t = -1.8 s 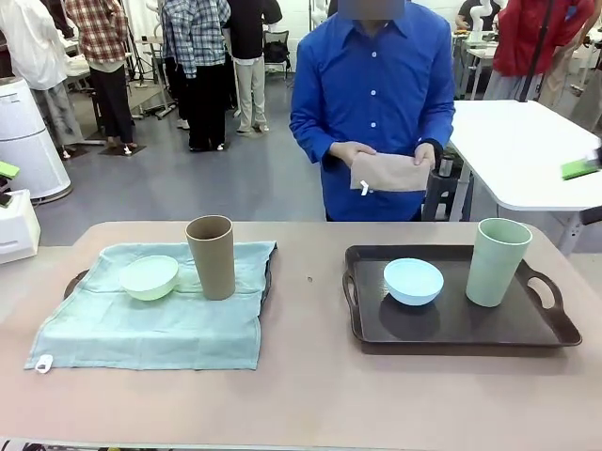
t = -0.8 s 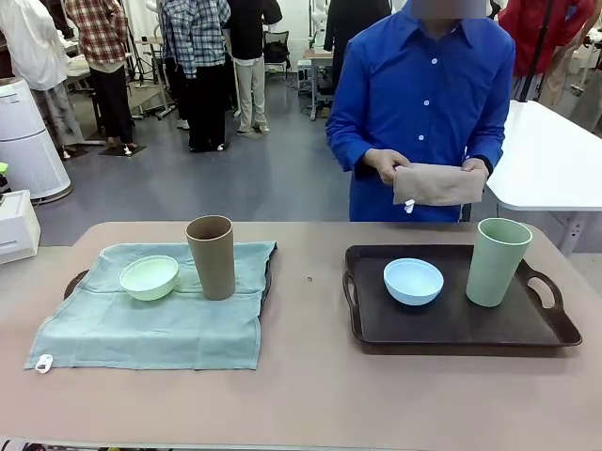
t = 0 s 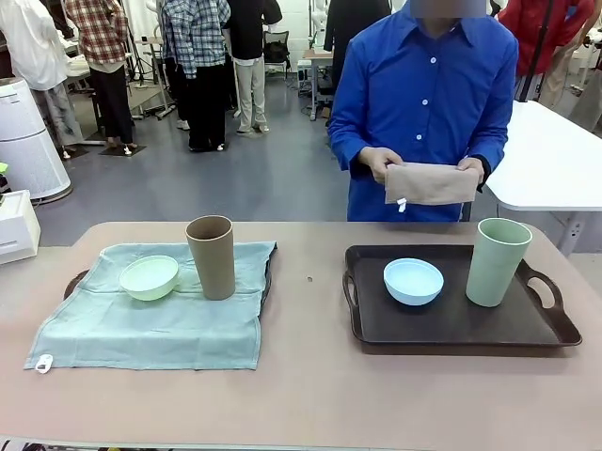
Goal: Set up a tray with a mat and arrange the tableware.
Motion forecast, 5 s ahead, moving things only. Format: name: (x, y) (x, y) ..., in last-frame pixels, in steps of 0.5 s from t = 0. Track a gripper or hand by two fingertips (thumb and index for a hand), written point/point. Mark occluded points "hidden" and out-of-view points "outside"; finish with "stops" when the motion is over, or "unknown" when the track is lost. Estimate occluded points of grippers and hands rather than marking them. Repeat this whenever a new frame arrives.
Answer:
beige cloth mat: (430, 183) (411, 179) (395, 169) (400, 163) (405, 158) (406, 154) (403, 154) (404, 156) (411, 158) (412, 159) (397, 160)
left gripper: (0, 199)/(7, 168) (0, 199)/(7, 168) (0, 199)/(7, 168) (39, 159)/(54, 136) (78, 120)/(101, 103) (123, 103)/(151, 93) (169, 114)/(198, 106) (235, 124)/(264, 116) (300, 159)/(331, 154) (324, 191)/(356, 188) (328, 199)/(359, 196)
right gripper: outside outside outside outside outside outside outside outside (588, 210)/(567, 189) (573, 228)/(548, 206) (572, 231)/(547, 209)
hand on the left: (404, 163)/(393, 174) (385, 160)/(374, 170) (382, 132)/(378, 142) (396, 125)/(399, 138) (411, 118)/(421, 133) (420, 115)/(432, 130) (424, 116)/(429, 129) (420, 119)/(421, 130) (399, 121)/(403, 130) (380, 107)/(385, 113) (373, 82)/(380, 83)
hand on the right: (458, 168)/(467, 175) (439, 164)/(448, 172) (420, 175)/(428, 186) (423, 154)/(429, 165) (426, 133)/(430, 144) (427, 120)/(430, 132) (428, 124)/(432, 134) (428, 132)/(435, 138) (432, 136)/(441, 143) (442, 144)/(451, 153) (436, 172)/(444, 181)

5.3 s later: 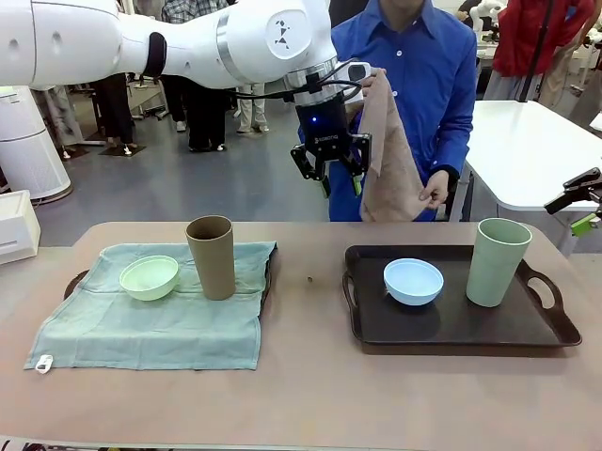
light blue bowl: (413, 281) (413, 281) (413, 281) (413, 281) (413, 281) (413, 281) (413, 281) (414, 280) (420, 260) (427, 209) (425, 173)
tall green cup: (497, 261) (497, 261) (497, 261) (497, 261) (497, 261) (496, 261) (494, 261) (492, 260) (505, 244) (541, 200) (576, 143)
beige cloth mat: (388, 160) (386, 161) (386, 162) (389, 166) (392, 170) (399, 173) (405, 166) (405, 169) (399, 175) (393, 173) (405, 156)
left gripper: (327, 197)/(358, 195) (362, 231)/(394, 232) (388, 259)/(420, 263) (377, 264)/(410, 270) (366, 270)/(399, 277) (364, 272)/(400, 278) (371, 277)/(400, 281) (383, 281)/(394, 282) (388, 262)/(394, 262) (391, 212)/(396, 211) (386, 174)/(391, 172)
right gripper: (572, 230)/(546, 209) (546, 258)/(522, 234) (523, 281)/(502, 254) (514, 281)/(496, 254) (504, 282)/(490, 255) (499, 283)/(487, 255) (495, 284)/(484, 257) (493, 286)/(483, 260) (506, 271)/(494, 246) (541, 232)/(528, 205) (581, 184)/(564, 156)
hand on the left: (377, 72)/(385, 71) (370, 89)/(377, 90) (366, 102)/(372, 105) (374, 103)/(380, 107) (381, 104)/(387, 109) (399, 117)/(405, 123) (410, 124)/(416, 131) (409, 127)/(415, 132) (379, 129)/(384, 134) (340, 115)/(347, 123) (333, 94)/(343, 106)
hand on the right: (420, 198)/(429, 207) (420, 150)/(421, 160) (419, 110)/(415, 122) (418, 108)/(414, 118) (417, 105)/(413, 114) (418, 116)/(415, 124) (416, 121)/(417, 128) (413, 123)/(415, 131) (428, 125)/(429, 133) (466, 108)/(461, 120) (510, 73)/(502, 88)

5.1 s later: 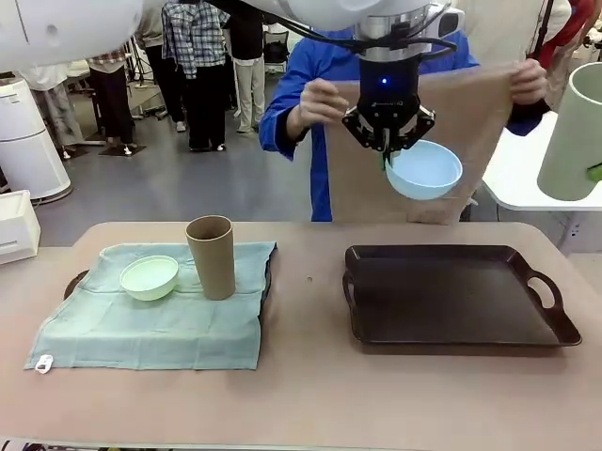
light blue bowl: (423, 170) (423, 170) (422, 170) (422, 170) (422, 170) (422, 170) (422, 170) (422, 170) (417, 183) (408, 219) (406, 249)
tall green cup: (581, 132) (576, 138) (573, 142) (573, 142) (573, 142) (573, 142) (573, 142) (573, 142) (566, 157) (547, 196) (527, 235)
beige cloth mat: (410, 152) (440, 213) (460, 269) (464, 306) (464, 315) stops
left gripper: (384, 170)/(389, 168) (382, 170)/(389, 168) (381, 170)/(388, 168) (381, 170)/(388, 168) (381, 170)/(388, 168) (381, 170)/(388, 168) (381, 170)/(388, 168) (381, 170)/(388, 168) (378, 186)/(385, 185) (372, 223)/(378, 222) (372, 252)/(378, 251)
right gripper: (588, 175)/(571, 147) (581, 179)/(565, 151) (578, 182)/(562, 154) (578, 182)/(562, 154) (578, 182)/(562, 154) (578, 182)/(562, 154) (578, 182)/(562, 154) (578, 182)/(562, 154) (570, 195)/(554, 167) (547, 229)/(534, 202) (525, 264)/(513, 238)
hand on the left: (336, 90)/(346, 102) (358, 185)/(364, 197) (373, 272)/(370, 288) (356, 294)/(345, 313) (335, 251)/(330, 261) (354, 225)/(352, 236) (359, 211)/(356, 220) (385, 201)/(381, 206) (391, 198)/(387, 203) (380, 198)/(377, 204) (365, 201)/(362, 208)
hand on the right: (518, 66)/(511, 81) (553, 173)/(553, 187) (579, 264)/(585, 278) (570, 288)/(583, 305) (533, 255)/(553, 271) (501, 236)/(519, 238) (449, 213)/(457, 219) (427, 204)/(432, 209) (439, 203)/(442, 209) (436, 200)/(439, 206) (422, 205)/(426, 210)

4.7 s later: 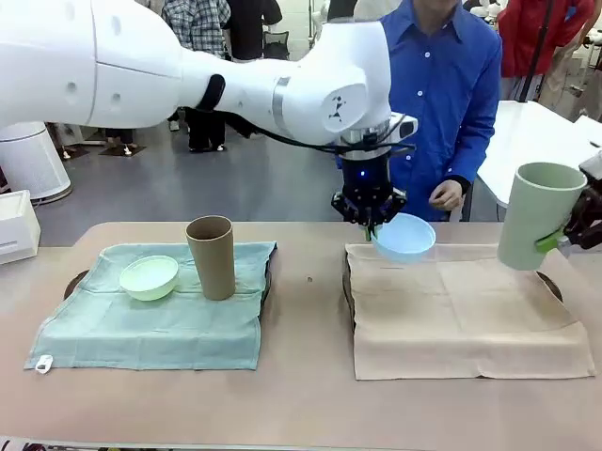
light blue bowl: (404, 238) (407, 257) (411, 266) (412, 272) (409, 275) stops
tall green cup: (538, 215) (520, 248) (515, 256) (511, 262) (506, 267) stops
left gripper: (369, 241)/(374, 240) (375, 260)/(381, 259) (379, 270)/(385, 269) (381, 276)/(386, 275) (378, 279)/(387, 278) (366, 276)/(385, 276) (342, 266)/(377, 267) (316, 244)/(359, 245) (289, 213)/(334, 215) (261, 183)/(310, 185) (257, 177)/(307, 180)
right gripper: (536, 246)/(523, 220) (518, 277)/(507, 250) (513, 284)/(502, 258) (510, 289)/(499, 263) (507, 295)/(494, 268) (519, 293)/(502, 264) (547, 288)/(521, 258) (564, 263)/(539, 238) (572, 225)/(557, 208) (580, 188)/(574, 178) (581, 180)/(577, 172)
hand on the left: (376, 198)/(373, 205) (358, 202)/(355, 210) (334, 214)/(330, 223) (318, 222)/(313, 233) stops
hand on the right: (431, 199)/(435, 205) (416, 209)/(420, 214) (416, 216)/(421, 223) (417, 220)/(423, 228) stops

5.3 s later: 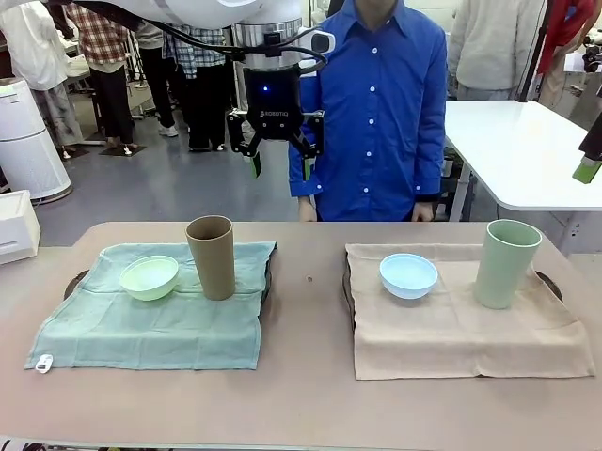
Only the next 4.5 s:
left gripper: (257, 177)/(307, 180) (257, 177)/(307, 180) (232, 157)/(281, 161) (140, 141)/(184, 127) (70, 124)/(86, 74) (49, 157)/(60, 99) (42, 159)/(55, 100) (15, 167)/(27, 108) outside outside
right gripper: (579, 179)/(576, 171) (579, 179)/(576, 171) (578, 178)/(574, 169) (581, 167)/(577, 160) outside outside outside outside outside outside
hand on the left: (316, 221)/(310, 233) (314, 221)/(309, 233) (308, 221)/(303, 233) (293, 222)/(289, 234) (299, 222)/(294, 234) (309, 221)/(305, 233) stops
hand on the right: (412, 220)/(419, 228) (411, 220)/(418, 228) (405, 220)/(412, 228) (396, 221)/(402, 229) (401, 222)/(407, 231) (412, 222)/(419, 232) stops

